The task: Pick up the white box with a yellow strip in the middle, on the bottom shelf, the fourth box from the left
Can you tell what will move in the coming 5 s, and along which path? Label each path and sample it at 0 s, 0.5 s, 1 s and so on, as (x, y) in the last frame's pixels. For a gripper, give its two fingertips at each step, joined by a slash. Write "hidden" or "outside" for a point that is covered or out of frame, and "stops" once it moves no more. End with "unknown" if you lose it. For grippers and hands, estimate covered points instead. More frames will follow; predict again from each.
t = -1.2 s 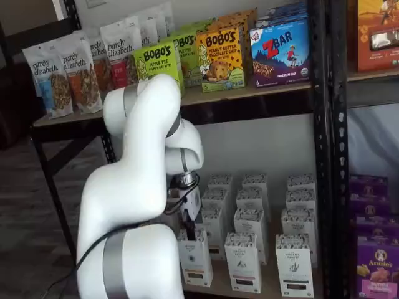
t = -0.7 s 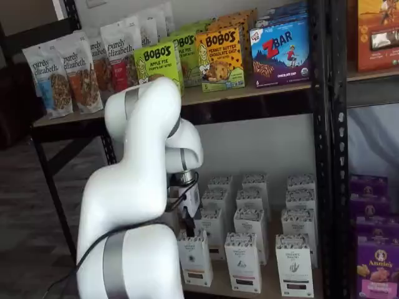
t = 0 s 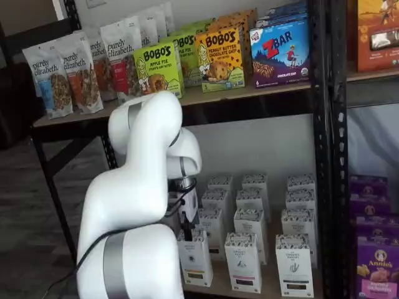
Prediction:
white box with yellow strip: (195, 259) (195, 259) (195, 259) (195, 259) (195, 259) (195, 259) (195, 259) (195, 259) (193, 260) (190, 261) (183, 259)
gripper: (189, 233)/(195, 218) (189, 236)/(195, 221) (193, 239)/(199, 224) (195, 243)/(200, 227) (196, 245)/(201, 229) (196, 244)/(201, 232) (196, 244)/(200, 234) (195, 244)/(198, 235) (194, 246)/(197, 237) (190, 247)/(193, 237) (183, 246)/(187, 236)

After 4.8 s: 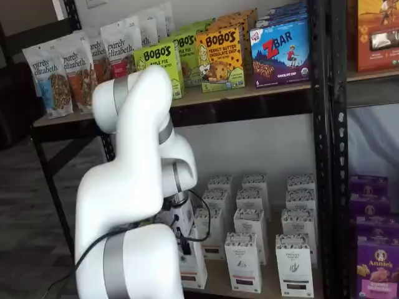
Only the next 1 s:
white box with yellow strip: (188, 260) (176, 259) (165, 249)
gripper: (187, 246)/(191, 236) (174, 245)/(178, 234) (162, 238)/(167, 227)

